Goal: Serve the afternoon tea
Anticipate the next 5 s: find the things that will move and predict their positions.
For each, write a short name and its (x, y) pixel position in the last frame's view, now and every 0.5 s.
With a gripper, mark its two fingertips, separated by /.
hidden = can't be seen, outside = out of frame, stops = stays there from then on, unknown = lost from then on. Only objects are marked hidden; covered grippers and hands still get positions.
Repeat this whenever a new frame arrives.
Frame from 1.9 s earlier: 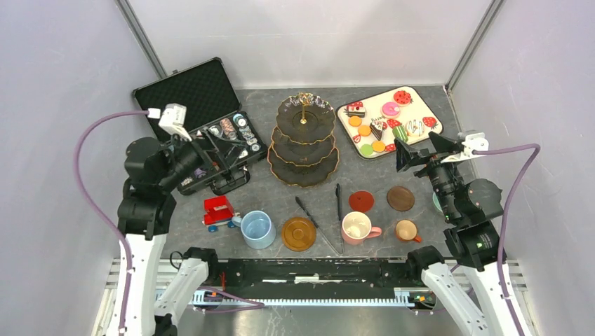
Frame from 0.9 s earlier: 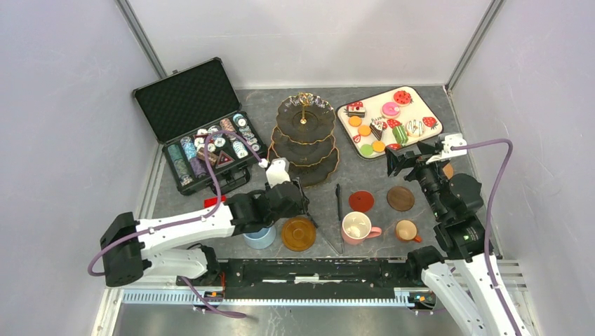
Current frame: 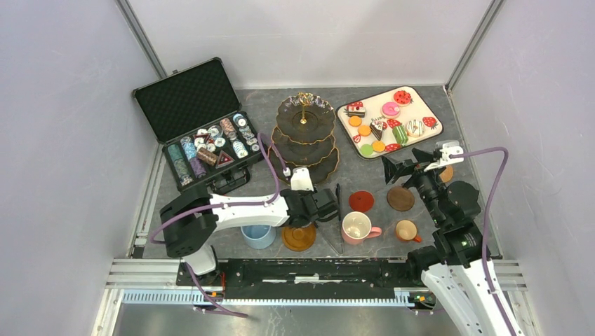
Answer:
black-tipped metal tongs: (326, 216) (326, 216) (324, 218) (322, 221) (323, 208) (305, 212) (285, 186) (267, 161) (280, 152) (289, 152) (293, 154)
robot's left gripper: (303, 211)/(316, 208) (300, 214)/(311, 211) (302, 212)/(306, 211) (302, 210)/(304, 209) (303, 196)/(304, 195) (291, 199)/(292, 199) (283, 179)/(283, 179) (257, 138)/(258, 138) (271, 133)/(271, 133) (283, 137)/(283, 137) (289, 138)/(290, 138)
robot's right gripper: (383, 154)/(410, 148) (382, 156)/(409, 149) (382, 157)/(409, 151) (381, 158)/(409, 152) (377, 160)/(404, 154) (365, 173)/(389, 164) (333, 193)/(350, 181) (312, 208)/(308, 188) (312, 207)/(300, 183) (306, 195)/(297, 177) (308, 189)/(298, 173)

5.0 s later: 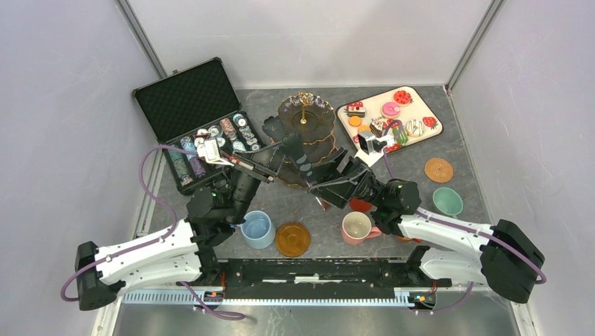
black-tipped metal tongs: (293, 154) (297, 152) (309, 146) (374, 131) (387, 130) (386, 128) (392, 117) (393, 116) (393, 113) (391, 117) (377, 142)
pink roll cake: (390, 110) (390, 110) (390, 110) (390, 110) (390, 110) (390, 110) hidden hidden hidden hidden (369, 136)
robot's left gripper: (290, 139)/(290, 138) (290, 140)/(291, 140) (277, 148)/(286, 148) (240, 103)/(272, 108) (221, 109)/(259, 115) (212, 119)/(250, 123) (215, 119)/(252, 123) stops
robot's right gripper: (308, 188)/(298, 173) (307, 187)/(300, 175) (315, 189)/(314, 176) (368, 155)/(387, 150) (394, 149)/(411, 147) (386, 146)/(399, 144) (391, 127)/(404, 126) (389, 128)/(401, 127) (391, 125)/(402, 125) (392, 126)/(403, 126) (385, 151)/(395, 150)

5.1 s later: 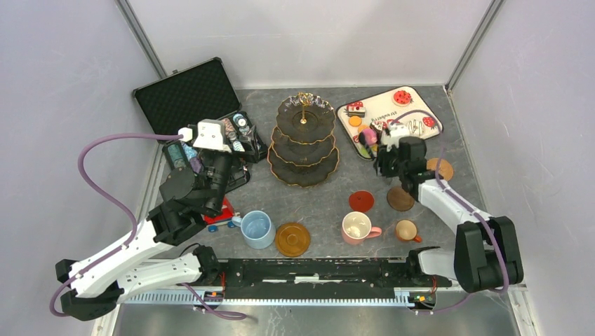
black-tipped metal tongs: (374, 149) (355, 153) (339, 154) (326, 155) (323, 156) (324, 156) (336, 155) (371, 148) (413, 133) stops
pink roll cake: (369, 136) (348, 139) (329, 143) hidden hidden hidden (307, 145) stops
robot's right gripper: (375, 164)/(384, 162) (356, 164)/(365, 160) (342, 170)/(350, 164) (330, 167)/(337, 161) (328, 166)/(335, 161) (327, 166)/(336, 159) (338, 168)/(347, 162) (378, 159)/(389, 157) (411, 136)/(423, 137) (410, 144)/(423, 145) (410, 142)/(422, 143)

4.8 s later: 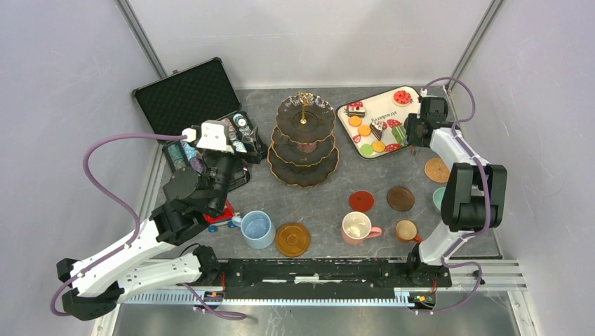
black-tipped metal tongs: (414, 132) (413, 132) (390, 138) (360, 160) (324, 182) (303, 182) (301, 180) (301, 180) (318, 187) (351, 179) (388, 132)
white striped donut: hidden hidden (373, 126) (353, 147) (313, 172) (291, 172) stops
robot's left gripper: (220, 122)/(257, 126) (220, 122)/(257, 126) (221, 121)/(258, 126) (219, 122)/(256, 126) (222, 122)/(258, 126) (224, 123)/(260, 127) (223, 123)/(259, 127) (223, 123)/(259, 127) (225, 123)/(261, 127) (232, 102)/(270, 106) (212, 117)/(250, 121)
robot's right gripper: (411, 142)/(423, 143) (410, 143)/(421, 144) (400, 128)/(412, 128) (375, 176)/(385, 173) (337, 201)/(344, 194) (309, 197)/(317, 190) (305, 194)/(313, 188) (304, 195)/(314, 187) (318, 201)/(327, 194) (349, 194)/(361, 188) (391, 148)/(404, 147)

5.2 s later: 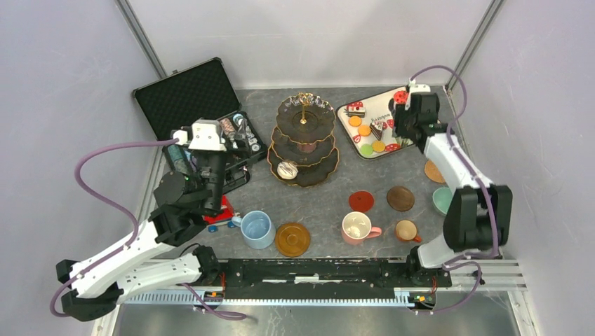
black-tipped metal tongs: (400, 114) (408, 104) (404, 103) (403, 102) (397, 117) (369, 154) (344, 172) (336, 175) (340, 175) (379, 151) (408, 139)
red iced donut: (403, 97) (403, 97) (403, 97) hidden (395, 108) (362, 142) (333, 160) (324, 164) (316, 167) stops
robot's left gripper: (208, 117)/(246, 120) (218, 119)/(256, 124) (214, 127)/(251, 131) stops
robot's right gripper: (397, 129)/(410, 130) (405, 115)/(419, 116) (402, 114)/(415, 115) (400, 111)/(411, 112) (401, 125)/(411, 126) (372, 172)/(381, 170) (348, 186)/(356, 182) (339, 188)/(347, 183) (342, 184)/(353, 178) (372, 167)/(383, 164) (410, 147)/(424, 147)

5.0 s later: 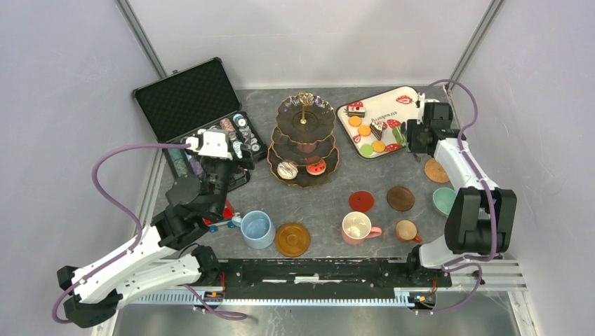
black-tipped metal tongs: (410, 138) (407, 142) (406, 142) (407, 142) (405, 142) (405, 141) (405, 141) (397, 142) (391, 142) stops
green roll cake: (400, 135) (400, 135) (400, 135) (400, 135) (400, 135) (401, 135) (401, 135) (393, 134) (387, 135) stops
robot's right gripper: (410, 148)/(424, 148) (411, 152)/(422, 154) (409, 151)/(419, 152) (409, 151)/(420, 152) (401, 156)/(412, 157) (405, 151)/(417, 151) (410, 152)/(421, 153) (400, 152)/(410, 152) (393, 154)/(402, 153) stops

